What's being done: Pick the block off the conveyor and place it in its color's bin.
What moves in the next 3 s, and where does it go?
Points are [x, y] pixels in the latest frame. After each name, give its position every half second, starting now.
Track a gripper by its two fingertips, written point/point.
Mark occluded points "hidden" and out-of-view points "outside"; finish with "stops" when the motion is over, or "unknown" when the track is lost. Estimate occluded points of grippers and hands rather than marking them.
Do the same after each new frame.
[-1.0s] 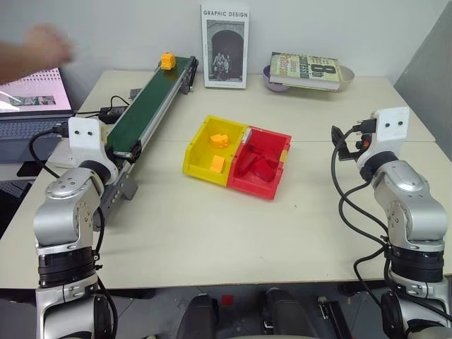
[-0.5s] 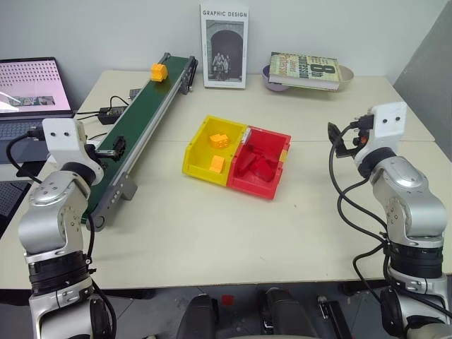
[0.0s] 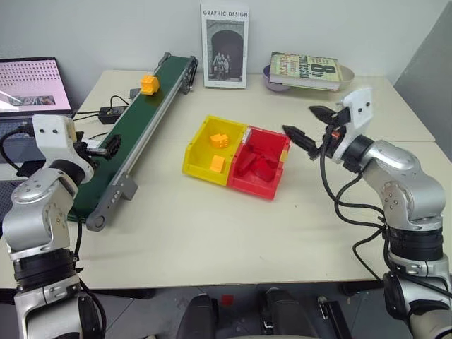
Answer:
yellow-orange toy block: [149, 85] [140, 100] [126, 118] [112, 137] [94, 159] [107, 134] [193, 135]
left gripper: [118, 136]/[80, 132] [117, 133]/[83, 128] [120, 137]/[86, 132] [124, 141]/[88, 136] [116, 156]/[86, 153] [126, 131]/[98, 129] [209, 137]/[190, 127]
right gripper: [283, 126]/[309, 108] [248, 160]/[261, 130] [246, 163]/[259, 132] [244, 165]/[256, 133] [245, 167]/[256, 135] [258, 184]/[271, 149] [268, 179]/[290, 148]

